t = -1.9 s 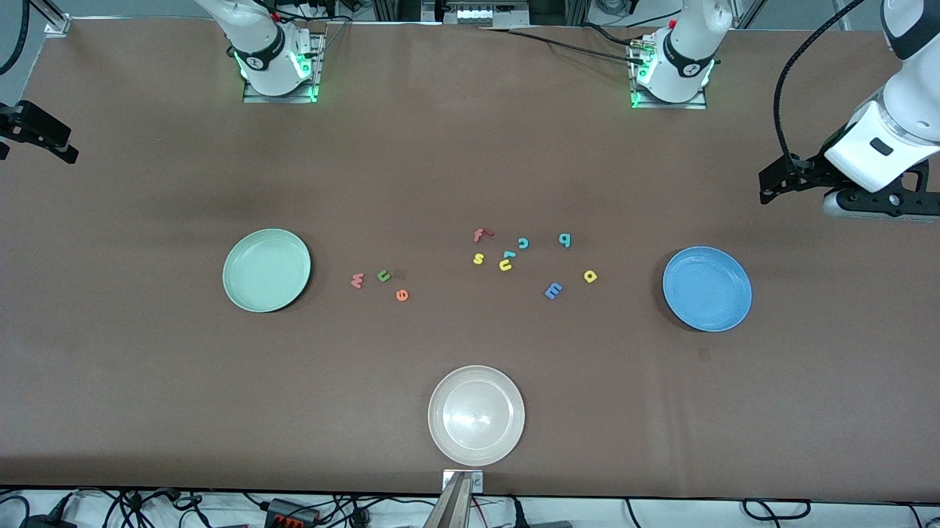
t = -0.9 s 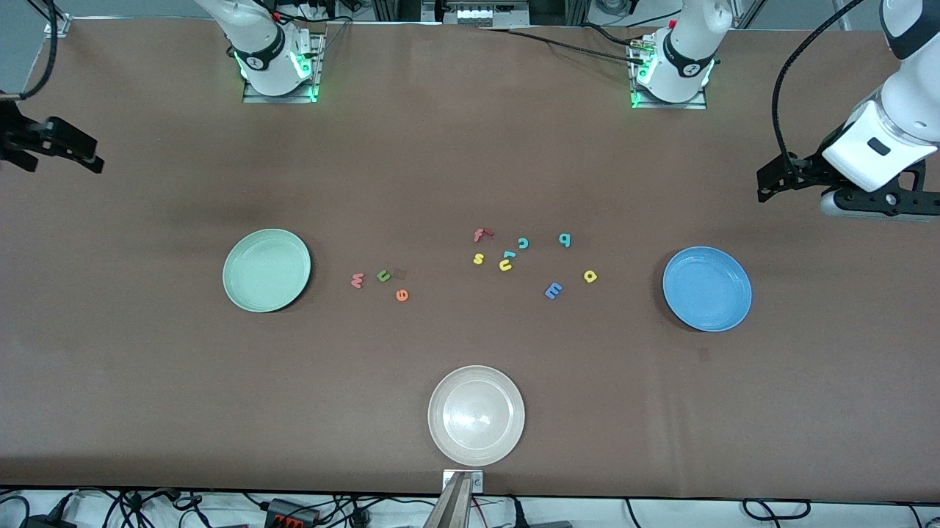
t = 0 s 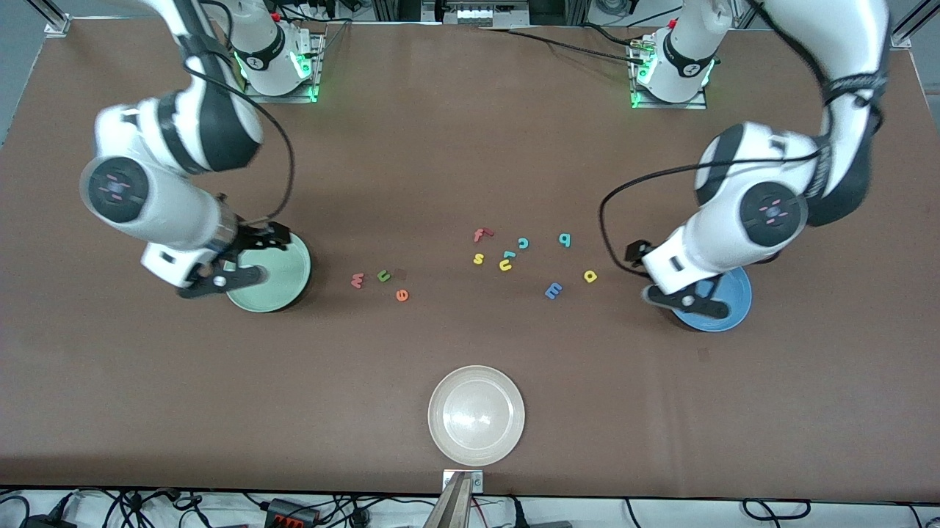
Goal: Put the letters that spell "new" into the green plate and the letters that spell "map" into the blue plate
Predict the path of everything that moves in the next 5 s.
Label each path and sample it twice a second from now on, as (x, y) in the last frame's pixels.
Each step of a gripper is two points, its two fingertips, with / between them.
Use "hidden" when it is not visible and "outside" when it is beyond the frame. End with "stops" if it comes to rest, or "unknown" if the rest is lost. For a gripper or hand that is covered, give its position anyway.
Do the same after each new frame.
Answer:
blue letter m: (552, 290) (552, 290) hidden hidden hidden hidden hidden hidden hidden hidden (680, 277)
robot's left gripper: (636, 262)/(682, 273) (554, 284)/(592, 299) (543, 292)/(569, 303) (537, 285)/(560, 297) (544, 285)/(553, 290) (588, 284)/(599, 288) (662, 278)/(674, 281) (690, 272)/(701, 274) (673, 275)/(695, 279) (632, 268)/(671, 273) (584, 281)/(618, 266)
robot's right gripper: (235, 257)/(281, 246) (304, 267)/(345, 262) (326, 273)/(357, 276) (339, 275)/(366, 279) (347, 275)/(373, 279) (351, 279)/(364, 281) (342, 282)/(353, 284) (272, 276)/(284, 277) (267, 273)/(278, 274) (266, 278)/(300, 278) (309, 284)/(348, 275)

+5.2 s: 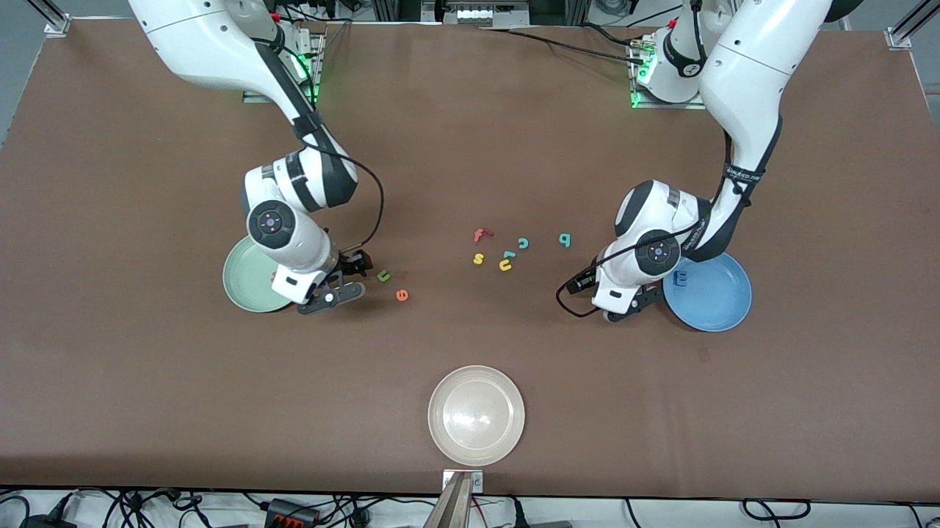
green letter n: (383, 274) hidden hidden hidden hidden hidden hidden hidden hidden (247, 270) (247, 270)
robot's left gripper: (573, 283)/(605, 266) (576, 280)/(596, 269) (580, 277)/(589, 273) (622, 271)/(633, 268) (699, 272)/(710, 272) (698, 272)/(709, 273) (689, 269)/(721, 270) (618, 250)/(658, 247) (555, 221)/(594, 223) (547, 228)/(583, 235) (552, 232)/(571, 235)
robot's right gripper: (327, 286)/(363, 273) (369, 280)/(394, 267) (372, 284)/(393, 272) (374, 283)/(392, 273) (376, 282)/(386, 276) (352, 285)/(363, 280) (262, 278)/(273, 275) (241, 269)/(252, 267) (233, 278)/(264, 271) (299, 289)/(340, 280) (369, 285)/(404, 283)

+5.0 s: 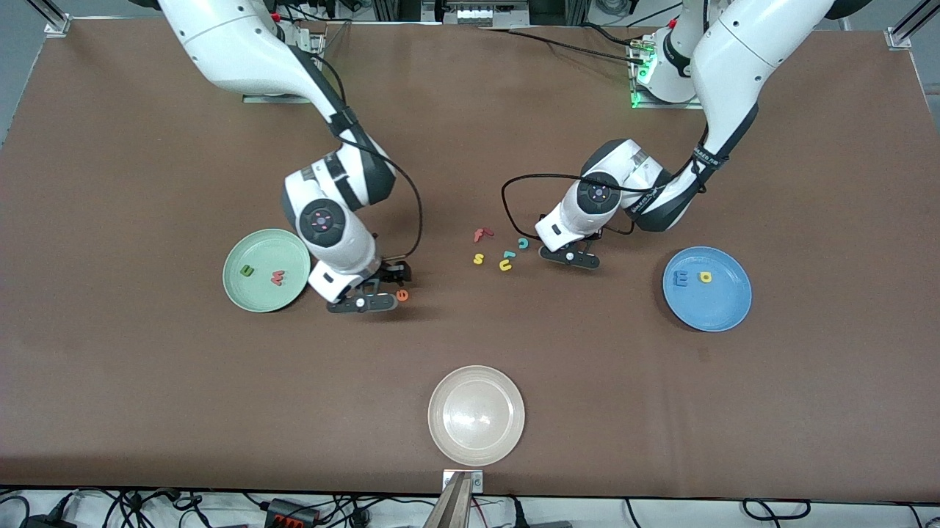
orange letter e: (402, 295) (402, 295) hidden hidden hidden hidden hidden hidden hidden (288, 254) (288, 254)
robot's left gripper: (551, 231)/(572, 235) (558, 236)/(570, 238) (561, 240)/(572, 242) (621, 255)/(634, 257) (699, 277)/(712, 280) (707, 295)/(725, 299) (701, 290)/(743, 301) (717, 268)/(768, 281) (767, 248)/(827, 255) (792, 219)/(853, 218) (782, 208)/(840, 207)
robot's right gripper: (365, 285)/(401, 282) (378, 297)/(408, 296) (383, 298)/(411, 297) (386, 297)/(411, 295) (394, 297)/(405, 296) (361, 304)/(373, 304) (282, 271)/(295, 270) (275, 258)/(286, 256) (277, 254)/(290, 253) (248, 257)/(289, 252) (188, 252)/(237, 251)

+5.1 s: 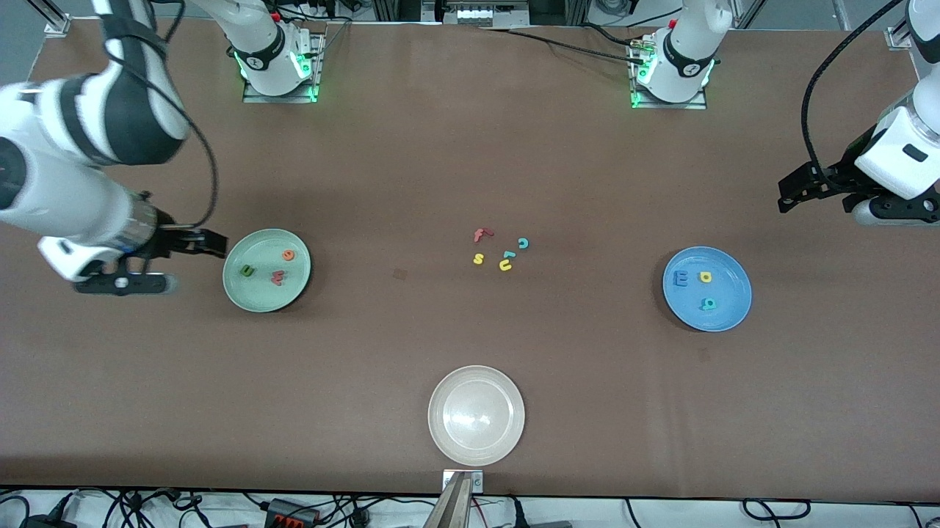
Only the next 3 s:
robot's right gripper: (171, 253)/(221, 253) (36, 214)/(94, 223) outside/(26, 177) outside/(24, 176) outside/(34, 174) outside/(33, 174) outside/(24, 173)

